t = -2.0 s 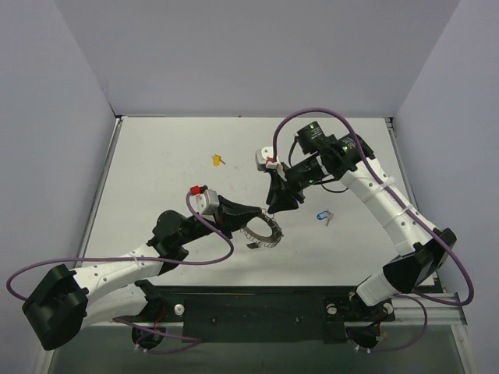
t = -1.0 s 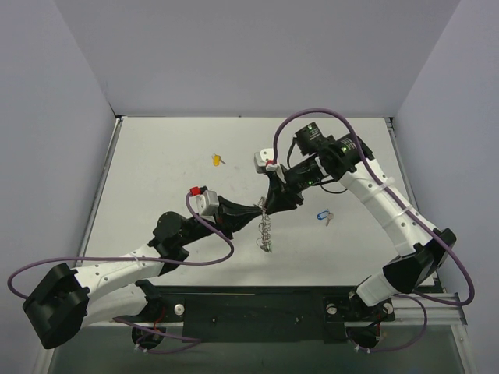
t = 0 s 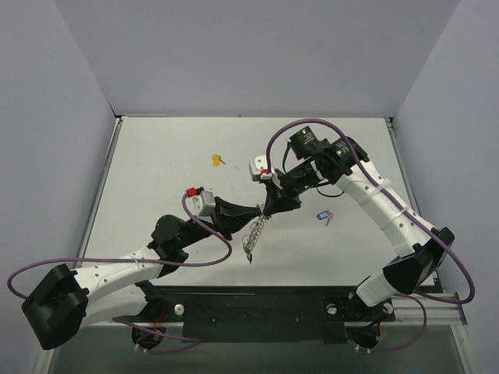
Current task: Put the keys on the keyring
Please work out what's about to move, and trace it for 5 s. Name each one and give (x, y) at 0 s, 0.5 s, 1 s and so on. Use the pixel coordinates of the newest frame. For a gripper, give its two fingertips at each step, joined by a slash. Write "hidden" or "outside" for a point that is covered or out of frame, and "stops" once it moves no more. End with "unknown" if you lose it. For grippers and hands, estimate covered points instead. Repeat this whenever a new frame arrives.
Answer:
large metal keyring with small rings and keys: (257, 229) (258, 226) (262, 225) (275, 223) (279, 223) (277, 225) (272, 229) (272, 234) (276, 238) (275, 245) (267, 235)
robot's left gripper: (260, 210)/(260, 210) (259, 210)/(259, 210) (259, 210)/(259, 210) (246, 206)/(254, 223) (262, 213)/(268, 227) (265, 206)/(271, 216) (271, 210)/(273, 214) (271, 214)/(271, 214) (271, 224)/(271, 224) (273, 235)/(273, 235) (260, 223)/(260, 223)
robot's right gripper: (264, 215)/(264, 213) (263, 214)/(262, 212) (261, 214)/(260, 212) (273, 214)/(273, 212) (274, 211)/(274, 208) (273, 213)/(273, 210) (274, 213)/(274, 211) (275, 216)/(274, 214) (273, 226)/(270, 215) (273, 239)/(269, 227) (289, 205)/(289, 188)

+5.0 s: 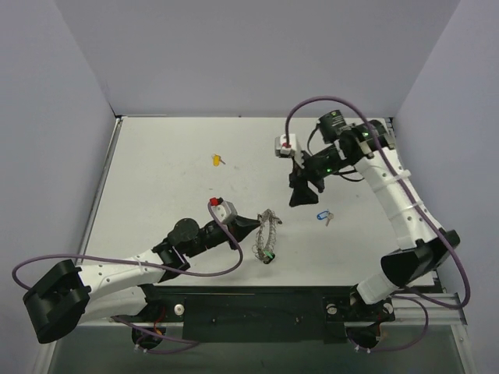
large metal keyring with small rings and keys: (267, 235) (265, 234) (264, 233) (263, 232) (264, 231) (263, 228) (261, 230) (267, 224) (265, 225) (268, 229) (268, 225)
robot's left gripper: (260, 223)/(260, 223) (257, 219)/(257, 219) (259, 219)/(259, 219) (260, 218)/(260, 218) (260, 218)/(260, 218) (260, 217)/(260, 217) (261, 216)/(261, 216) (252, 210)/(258, 221) (261, 207)/(265, 215) (263, 204)/(267, 212) (268, 207)/(268, 207)
robot's right gripper: (289, 206)/(288, 189) (289, 225)/(284, 209) (278, 214)/(274, 206) (271, 217)/(268, 211) (267, 221)/(265, 215) (264, 221)/(262, 217) (264, 218)/(264, 216) (275, 216)/(274, 214) stops

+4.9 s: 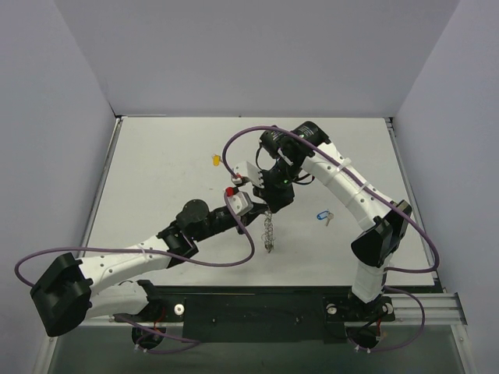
large metal keyring with small rings and keys: (268, 225) (265, 224) (263, 228) (259, 228) (256, 229) (262, 232) (259, 231) (257, 231) (259, 230) (264, 231) (264, 223)
robot's left gripper: (268, 207)/(268, 207) (266, 210)/(266, 210) (263, 215)/(263, 215) (261, 214)/(261, 214) (255, 213)/(255, 213) (257, 217)/(257, 217) (258, 217)/(258, 217) (259, 217)/(259, 217) (259, 215)/(259, 215) (256, 210)/(259, 216) (249, 207)/(257, 221)
robot's right gripper: (273, 212)/(273, 210) (272, 215)/(271, 213) (270, 219)/(270, 216) (272, 218)/(271, 212) (284, 221)/(277, 208) (271, 217)/(267, 210) (267, 224)/(263, 218) (266, 225)/(263, 220) (263, 222)/(262, 219) (263, 218)/(262, 217) (269, 212)/(269, 210)

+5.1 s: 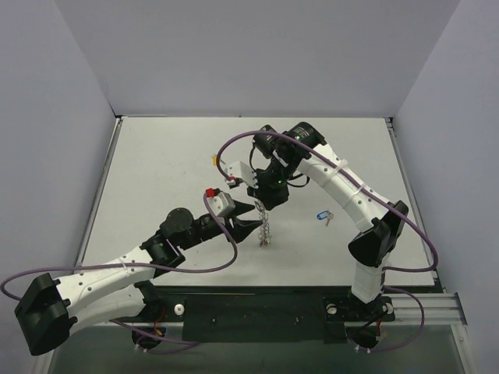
large metal keyring with small rings and keys: (264, 221) (265, 222) (267, 224) (267, 225) (268, 225) (266, 224) (253, 228) (256, 229) (255, 218) (254, 212) (253, 228)
robot's left gripper: (254, 207)/(262, 221) (257, 202)/(265, 215) (260, 204)/(264, 211) (263, 205)/(267, 212) (265, 208)/(266, 209) (267, 209)/(267, 209) (253, 214)/(253, 214) (254, 214)/(254, 214) (251, 196)/(251, 196) (256, 193)/(256, 193) (254, 221)/(254, 221)
robot's right gripper: (268, 209)/(268, 207) (270, 209)/(270, 206) (270, 209)/(270, 207) (269, 210)/(269, 208) (269, 211)/(269, 209) (271, 214)/(270, 207) (292, 226)/(286, 211) (280, 226)/(274, 214) (298, 210)/(298, 198) (313, 216)/(317, 204) (316, 214)/(321, 204)

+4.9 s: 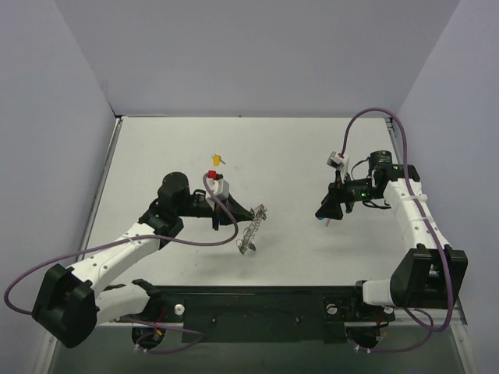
robot's right gripper: (316, 214)/(321, 204) (316, 215)/(320, 205) (324, 207)/(332, 200) (336, 204)/(345, 203) (326, 206)/(334, 202) (327, 210)/(334, 208) (327, 211)/(332, 209) stops

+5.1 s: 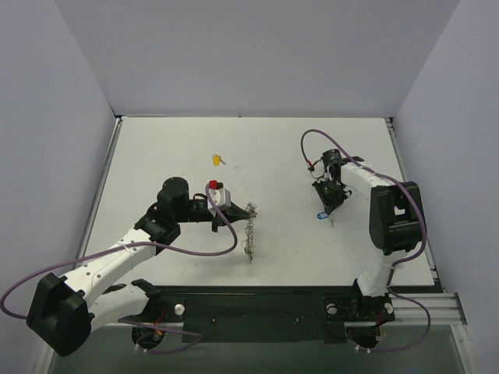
key with blue tag: (326, 217) (326, 217) (326, 217) (326, 217) (326, 217) (326, 217) (326, 217) (325, 202) (324, 187) (311, 170) (281, 208)
robot's left gripper: (249, 215)/(249, 215) (249, 215)/(249, 215) (249, 215)/(249, 215) (250, 215)/(250, 215) (250, 215)/(250, 215) (250, 215)/(250, 215) (250, 215)/(250, 215) (250, 215)/(250, 215) (249, 214)/(249, 214) (248, 204)/(248, 204) (249, 208)/(249, 208)
robot's right gripper: (327, 213)/(329, 211) (327, 213)/(331, 212) (328, 213)/(331, 212) (328, 213)/(331, 212) (328, 213)/(330, 212) (328, 213)/(331, 211) (328, 214)/(330, 213) (328, 213)/(330, 212) (324, 193)/(326, 192) (318, 172)/(319, 170) (284, 211)/(284, 208)

